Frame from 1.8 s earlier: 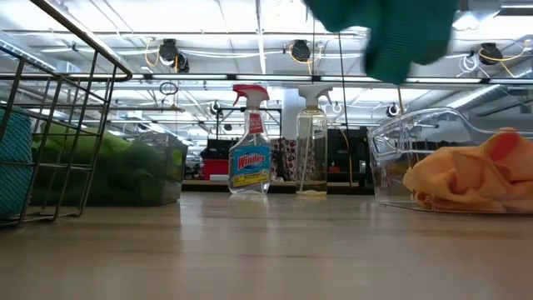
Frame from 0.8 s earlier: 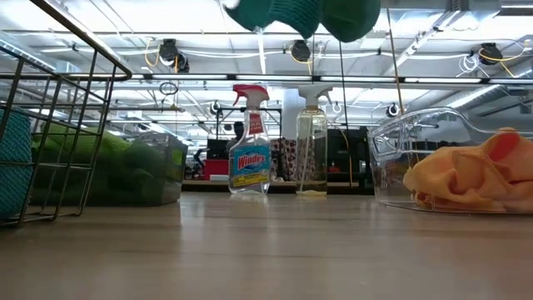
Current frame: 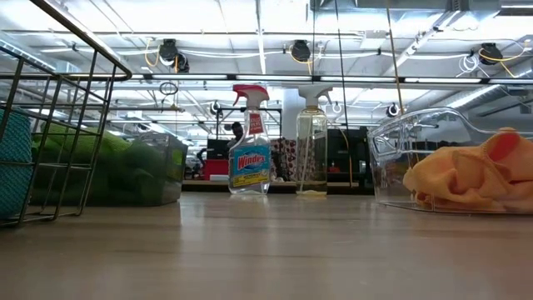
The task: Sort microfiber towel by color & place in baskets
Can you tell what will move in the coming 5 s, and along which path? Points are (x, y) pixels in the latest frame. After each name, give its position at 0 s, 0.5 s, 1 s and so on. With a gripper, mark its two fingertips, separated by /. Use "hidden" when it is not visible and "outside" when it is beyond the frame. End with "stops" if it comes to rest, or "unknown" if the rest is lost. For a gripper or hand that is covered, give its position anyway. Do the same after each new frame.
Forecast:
teal microfiber towel: hidden hidden hidden (188, 4) (91, 4) (14, 12) (15, 54) (12, 87) (8, 102) (16, 116) (35, 147)

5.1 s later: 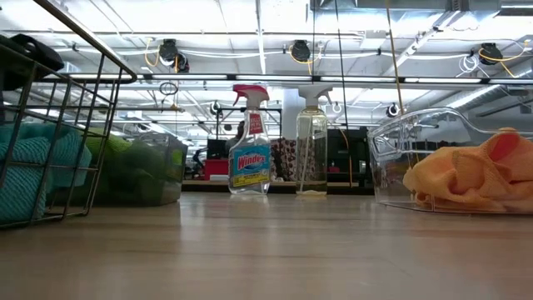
teal microfiber towel: (38, 153) (32, 130) stops
robot's left gripper: outside (6, 26)/outside outside outside outside (178, 29)/(177, 29) (164, 55)/(163, 54) (149, 58)/(148, 57) (133, 57)/(131, 56) (128, 72)/(128, 72) (124, 77)/(124, 77)
robot's right gripper: outside outside outside outside (444, 1)/(444, 1) (441, 40)/(441, 40) (454, 58)/(454, 58) (457, 78)/(457, 78) (458, 71)/(458, 71) (447, 69)/(447, 69) (448, 77)/(448, 77)

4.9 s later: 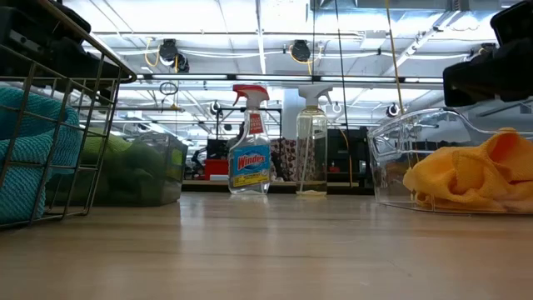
robot's left gripper: (125, 75)/(125, 75) (123, 78)/(123, 78) (120, 75)/(120, 75) (119, 67)/(119, 67) (122, 68)/(122, 68) (119, 64)/(119, 64) (119, 65)/(119, 65) (121, 66)/(121, 66) (122, 67)/(122, 67) (130, 74)/(130, 74) (131, 73)/(129, 72)
robot's right gripper: (447, 75)/(447, 75) (450, 67)/(450, 67) (454, 63)/(454, 63) (453, 57)/(453, 57) (446, 61)/(446, 61) (438, 66)/(438, 66) (429, 70)/(429, 70) (428, 72)/(428, 72) stops

